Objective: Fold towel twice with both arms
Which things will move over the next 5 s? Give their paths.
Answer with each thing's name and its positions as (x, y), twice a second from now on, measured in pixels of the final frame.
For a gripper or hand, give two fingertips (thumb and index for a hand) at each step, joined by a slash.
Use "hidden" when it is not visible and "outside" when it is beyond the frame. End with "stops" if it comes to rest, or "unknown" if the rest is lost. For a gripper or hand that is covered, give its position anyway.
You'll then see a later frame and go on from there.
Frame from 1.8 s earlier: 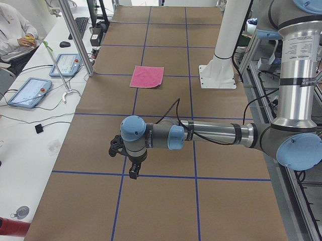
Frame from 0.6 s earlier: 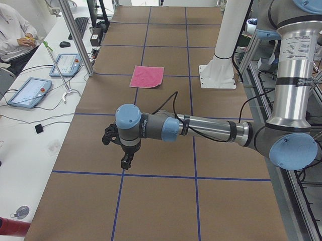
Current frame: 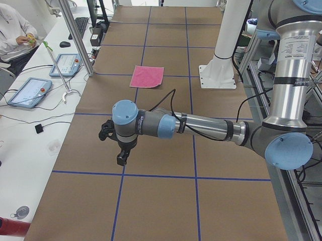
human hand on the left: (28, 38)/(32, 42) outside outside outside (6, 68)/(6, 72) (11, 71)/(9, 75) (16, 73)/(13, 78) (28, 60)/(26, 66) (44, 39)/(44, 45) (59, 19)/(63, 24) (61, 15)/(64, 20)
human hand on the right: (29, 35)/(34, 39) (29, 35)/(34, 39) (29, 35)/(34, 39) (31, 37)/(36, 41) (34, 36)/(38, 40) (43, 26)/(48, 30) (52, 15)/(57, 19) (55, 11)/(60, 15) stops
robot's left gripper: (124, 163)/(133, 146) (124, 153)/(132, 138) (130, 131)/(135, 117) (135, 109)/(136, 96) (143, 94)/(141, 83) (151, 89)/(148, 78) (158, 86)/(154, 76) (159, 85)/(156, 78) (160, 86)/(158, 81) stops
robot's right gripper: (163, 8)/(162, 4) (162, 9)/(161, 6) (159, 13)/(159, 10) (155, 20)/(156, 17) (151, 28)/(154, 25) (150, 39)/(155, 37) (153, 47)/(158, 44) (154, 52)/(159, 50) stops

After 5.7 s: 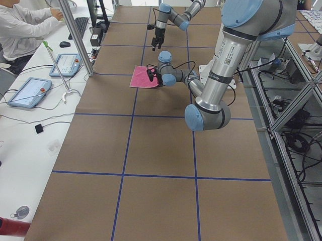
human hand on the left: (60, 13)/(62, 17) (52, 15)/(54, 17) (43, 17)/(46, 17) (39, 23)/(42, 23) (37, 32)/(41, 34) (34, 35)/(37, 37) (34, 36)/(40, 40) (33, 35)/(40, 39) (32, 34)/(38, 36) stops
human hand on the right: (55, 10)/(60, 12) (49, 10)/(55, 11) (44, 11)/(49, 10) (38, 15)/(45, 15) (34, 24)/(40, 26) (31, 27)/(37, 31) (31, 33)/(37, 37) (31, 34)/(38, 37) (30, 32)/(37, 34) (29, 30)/(37, 31) (26, 28)/(35, 28)
robot's right gripper: (154, 52)/(159, 50) (154, 53)/(160, 51) (158, 59)/(164, 57) (161, 65)/(167, 63) (161, 68)/(166, 66) (161, 69)/(166, 67) (161, 69)/(166, 67) (160, 71)/(165, 69) stops

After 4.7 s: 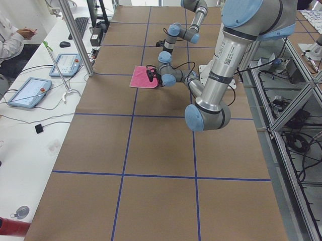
human hand on the left: (31, 31)/(36, 33) (35, 34)/(39, 36) (38, 37)/(43, 39) (46, 39)/(50, 41) (57, 40)/(61, 43) (65, 41)/(69, 44) stops
human hand on the right: (29, 29)/(37, 30) (25, 27)/(33, 27) (21, 25)/(29, 24) outside outside outside outside (63, 38)/(68, 39) (63, 38)/(68, 39) (63, 38)/(68, 39) outside
robot's left gripper: (159, 85)/(159, 85) (159, 85)/(159, 85) (159, 83)/(159, 83) (160, 78)/(160, 78) (156, 75)/(156, 75) (151, 74)/(151, 74) (146, 74)/(146, 74) (143, 76)/(143, 76) (141, 78)/(141, 78) (139, 80)/(139, 80) (138, 80)/(138, 80)
robot's right gripper: (162, 69)/(164, 68) (163, 69)/(163, 69) (162, 65)/(162, 65) (163, 60)/(163, 60) (161, 58)/(161, 58) (156, 57)/(156, 57) (151, 58)/(151, 58) (148, 57)/(148, 57) (145, 59)/(145, 59) stops

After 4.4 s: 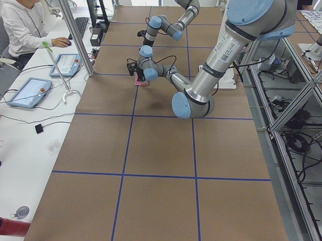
robot's left gripper: (139, 80)/(139, 80) (138, 80)/(138, 80) (137, 79)/(137, 79) (137, 81)/(137, 81) (133, 81)/(133, 81) (129, 84)/(127, 79) (130, 82)/(127, 74) (136, 83)/(133, 73) (140, 85)/(137, 75) (145, 88)/(142, 78) (145, 87)/(143, 81)
robot's right gripper: (143, 59)/(143, 59) (143, 59)/(143, 59) (142, 60)/(142, 60) (141, 60)/(141, 60) (137, 59)/(142, 58) (136, 58)/(142, 57) (136, 58)/(143, 55) (137, 53)/(142, 49) (137, 44)/(140, 39) (137, 38)/(139, 33) (137, 38)/(139, 33)

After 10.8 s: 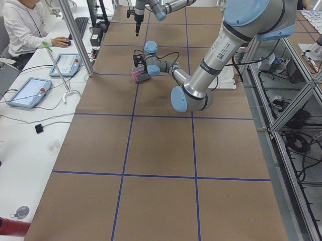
human hand on the left: (66, 40)/(70, 42) (66, 40)/(70, 42) (66, 40)/(70, 43) (66, 40)/(70, 43) (66, 40)/(70, 43) (66, 40)/(70, 43) (66, 40)/(70, 43) (66, 40)/(70, 43) (66, 40)/(70, 43) (72, 32)/(76, 33) (80, 22)/(84, 20)
robot's left gripper: (145, 71)/(145, 71) (145, 65)/(145, 65) (144, 63)/(144, 63) (142, 63)/(142, 63) (141, 61)/(141, 61) (139, 61)/(139, 61) (140, 61)/(140, 60) (141, 60)/(141, 60) (141, 62)/(141, 56) (140, 62)/(140, 53) (136, 63)/(137, 55)

